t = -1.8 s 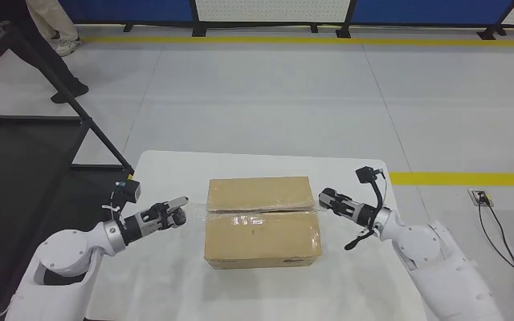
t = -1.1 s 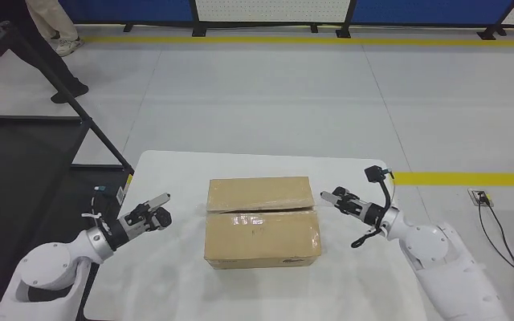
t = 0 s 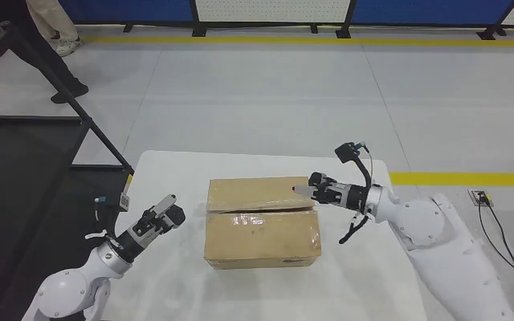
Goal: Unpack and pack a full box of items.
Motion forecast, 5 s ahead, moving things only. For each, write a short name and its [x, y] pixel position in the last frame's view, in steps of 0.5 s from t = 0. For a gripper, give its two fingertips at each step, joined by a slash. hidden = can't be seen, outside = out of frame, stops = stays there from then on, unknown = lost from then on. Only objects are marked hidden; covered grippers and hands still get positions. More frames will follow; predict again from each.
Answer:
robot's left gripper: [180, 210]/[172, 196] [176, 215]/[166, 201] [178, 213]/[169, 199] [174, 214]/[162, 200] [182, 216]/[172, 201] [205, 216]/[202, 200] [212, 215]/[211, 197] [204, 212]/[199, 197] [166, 216]/[148, 204] [153, 223]/[130, 213] [150, 228]/[125, 220]
robot's right gripper: [294, 190]/[312, 181] [286, 200]/[286, 200] [279, 201]/[279, 201] [282, 201]/[283, 201] [279, 206]/[279, 206] [278, 207]/[279, 207] [275, 209]/[275, 209] [266, 210]/[266, 210] [248, 210]/[249, 210] [232, 210]/[232, 210] [213, 212]/[214, 212]

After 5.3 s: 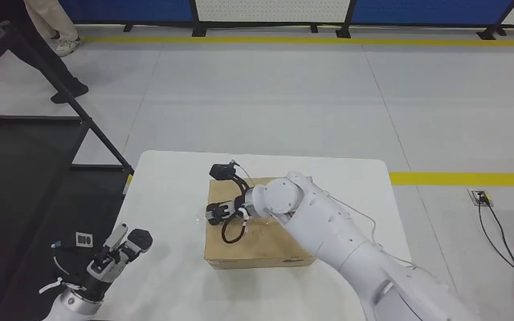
robot's left gripper: [147, 233]/[121, 226] [146, 237]/[119, 231] [154, 234]/[131, 227] [164, 229]/[144, 221] [174, 224]/[157, 214] [177, 221]/[162, 211] [176, 220]/[162, 209] [185, 220]/[174, 208] [192, 219]/[182, 200] [197, 201]/[193, 189] [203, 203]/[203, 203]
robot's right gripper: [205, 216]/[206, 216] [201, 211]/[201, 210] [220, 210]/[220, 210] [240, 208]/[240, 208] [263, 209]/[264, 209] [293, 206]/[293, 206] [307, 203]/[308, 203] [312, 206]/[312, 206] [316, 197]/[317, 198] [327, 190]/[328, 191] [328, 191]/[328, 191]

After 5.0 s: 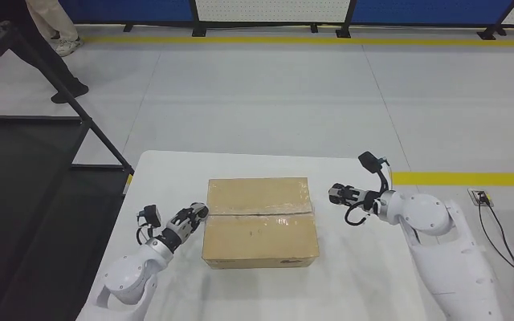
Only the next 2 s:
robot's left gripper: [203, 203]/[203, 203] [203, 205]/[203, 204] [205, 207]/[205, 207] [193, 204]/[193, 204] [169, 208]/[157, 195]
robot's right gripper: [328, 191]/[328, 191] [329, 192]/[329, 192] [329, 194]/[330, 194] [332, 191]/[332, 191] [337, 180]/[349, 185]

